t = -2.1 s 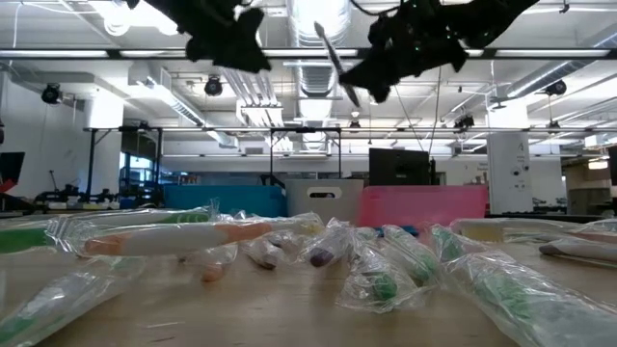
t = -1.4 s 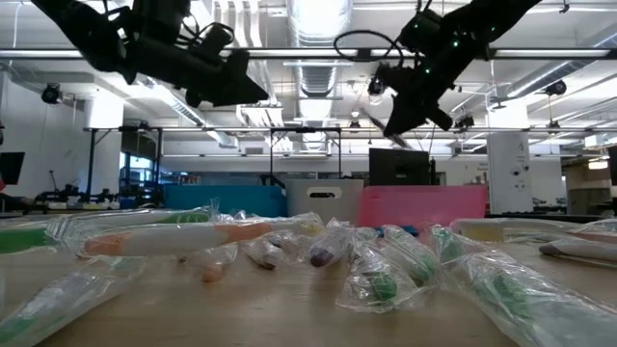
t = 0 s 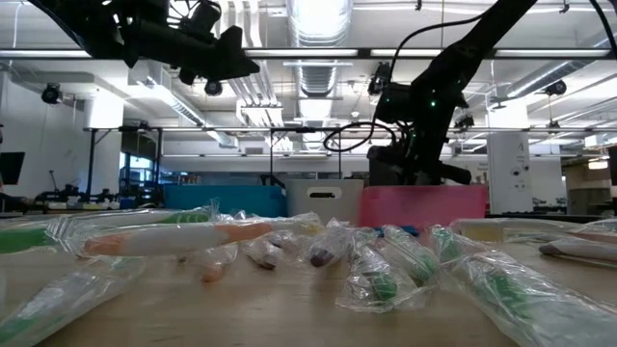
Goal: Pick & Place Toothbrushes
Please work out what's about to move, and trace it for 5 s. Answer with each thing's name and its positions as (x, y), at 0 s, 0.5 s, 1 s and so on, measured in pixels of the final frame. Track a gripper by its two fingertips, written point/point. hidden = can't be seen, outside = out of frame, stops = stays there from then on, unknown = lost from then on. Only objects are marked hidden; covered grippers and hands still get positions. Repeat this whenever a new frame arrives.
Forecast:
wrapped orange and white toothbrush: (551, 231) (551, 231) (551, 231) (551, 231) (551, 231) (551, 231) (552, 231) (556, 232) (565, 213) (522, 168) (426, 138)
robot's left gripper: (248, 71)/(257, 68) (248, 72)/(257, 69) (248, 72)/(257, 69) (249, 72)/(258, 69) (255, 74)/(263, 69) (256, 81)/(263, 75) stops
robot's right gripper: (402, 209)/(409, 211) (398, 202)/(411, 205) (388, 137)/(395, 142) (419, 73)/(420, 78) (505, 79)/(505, 83) outside outside outside outside (587, 168)/(586, 169) (401, 144)/(402, 145)

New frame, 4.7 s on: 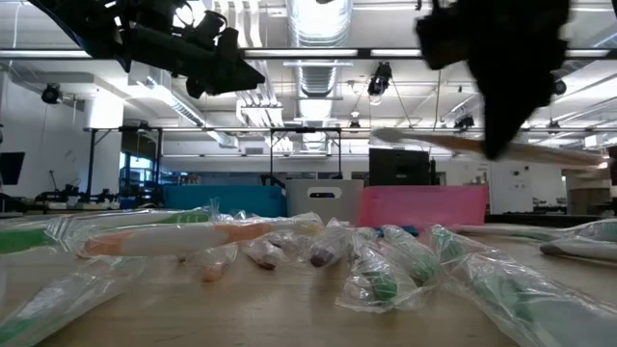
wrapped orange and white toothbrush: (490, 147) (384, 131) (341, 121) (330, 130) (326, 150) (326, 176) (328, 193) hidden hidden hidden hidden
robot's left gripper: (255, 84)/(263, 79) (255, 83)/(262, 78) (256, 80)/(263, 75) (257, 78)/(264, 73) (257, 78)/(264, 72) (257, 78)/(264, 72) (257, 79)/(264, 73) (257, 79)/(264, 73) (256, 86)/(263, 81) (226, 109)/(237, 108) (165, 135)/(180, 136)
robot's right gripper: (484, 156)/(484, 157) (374, 135)/(375, 136) (339, 127)/(340, 128) (329, 131)/(330, 131) (327, 156)/(328, 156) (330, 183)/(331, 183) (328, 195)/(334, 197) (324, 164)/(335, 169) (340, 107)/(346, 112) (367, 96)/(367, 96) (373, 122)/(373, 122)

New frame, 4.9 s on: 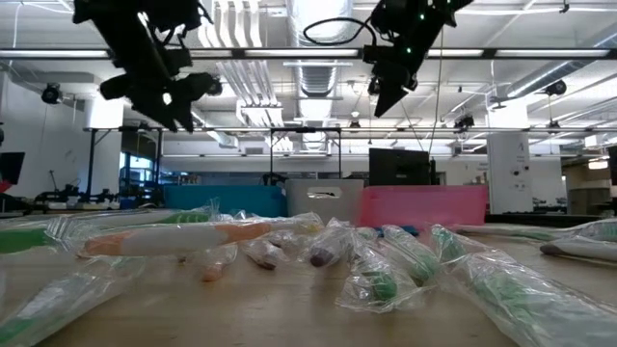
wrapped green and white toothbrush: (112, 218) (112, 218) (112, 218) (112, 218) (112, 218) (111, 217) (116, 203) (164, 155) (215, 127) (243, 130) (255, 154)
robot's left gripper: (176, 128)/(190, 129) (129, 161)/(145, 164) (97, 183)/(112, 190) (106, 207)/(120, 214) (94, 226)/(109, 231) (100, 227)/(107, 229) (113, 206)/(116, 207) (183, 140)/(185, 139) (228, 117)/(226, 119) (251, 116)/(249, 117) (251, 153)/(248, 154)
robot's right gripper: (376, 117)/(376, 117) (366, 139)/(366, 139) (365, 142)/(365, 142) (365, 143)/(365, 143) (369, 151)/(369, 151) stops

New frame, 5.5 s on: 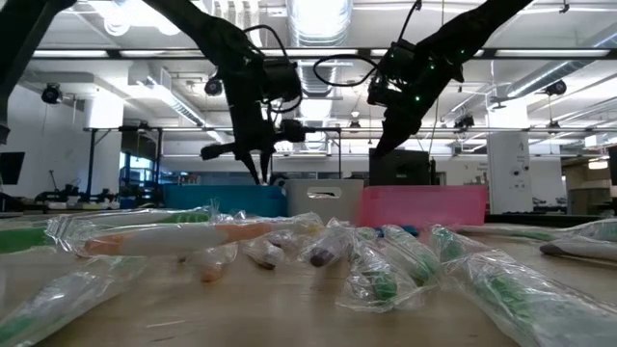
robot's left gripper: (259, 184)/(257, 184) (263, 198)/(261, 199) (273, 198)/(263, 200) (271, 161)/(263, 164) (256, 91)/(256, 93) (223, 52)/(225, 50) (210, 75)/(212, 73) (179, 112)/(180, 109) (128, 111)/(128, 110) (19, 142)/(19, 142) outside
robot's right gripper: (373, 159)/(373, 159) (373, 161)/(373, 161) (373, 160)/(373, 160) (374, 162)/(374, 162) (375, 164)/(375, 164) (372, 163)/(372, 163) (364, 156)/(364, 156) (371, 150)/(371, 150) (371, 150)/(371, 150) (370, 150)/(370, 150) (361, 143)/(361, 143)

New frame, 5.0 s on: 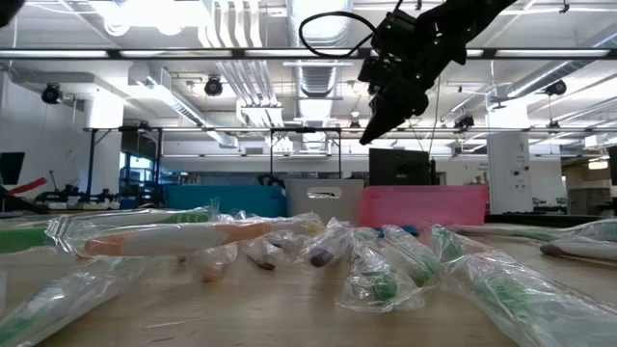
wrapped purple and white toothbrush: hidden hidden hidden hidden hidden hidden (12, 97) (104, 74) (207, 54) (254, 47) (287, 38)
robot's left gripper: outside outside outside outside outside outside outside (120, 69)/(123, 68) (209, 43)/(211, 43) (277, 51)/(279, 51) (320, 37)/(321, 37)
robot's right gripper: (361, 143)/(361, 143) (358, 141)/(358, 141) (358, 141)/(358, 141) (357, 140)/(357, 140) (359, 143)/(359, 143) (358, 142)/(358, 142) (361, 146)/(360, 146) (345, 119)/(345, 119) (331, 79)/(331, 79) (340, 88)/(332, 94) (336, 58)/(325, 65)

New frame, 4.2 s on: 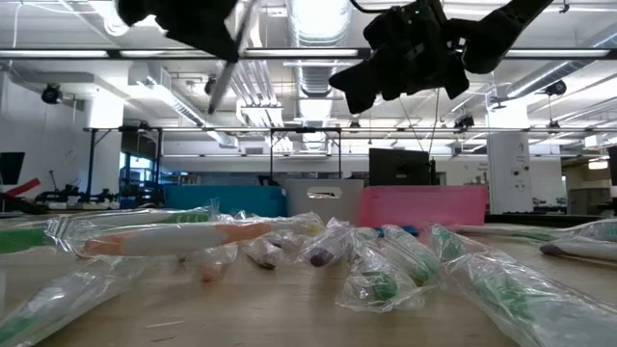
wrapped purple and white toothbrush: (234, 52) (267, 43) (300, 34) (323, 24) (308, 10) (320, 15) (331, 20) (339, 27) (333, 41) (340, 67) (367, 110)
robot's left gripper: (233, 58)/(235, 58) (298, 47)/(300, 47) (326, 35)/(327, 34) (326, 25)/(328, 24) (309, 2)/(310, 1) (327, 15)/(328, 14) (338, 18)/(339, 17) (334, 21)/(339, 17) (282, 58)/(293, 54) (263, 81)/(272, 74) (254, 83)/(260, 76)
robot's right gripper: (332, 79)/(330, 82) (339, 67)/(328, 74) (332, 57)/(323, 63) (326, 44)/(320, 49) (330, 47)/(323, 54) (330, 35)/(320, 45) (326, 37)/(322, 41) (324, 39)/(324, 40) (321, 50)/(320, 51) (333, 109)/(333, 109) (375, 128)/(376, 128)

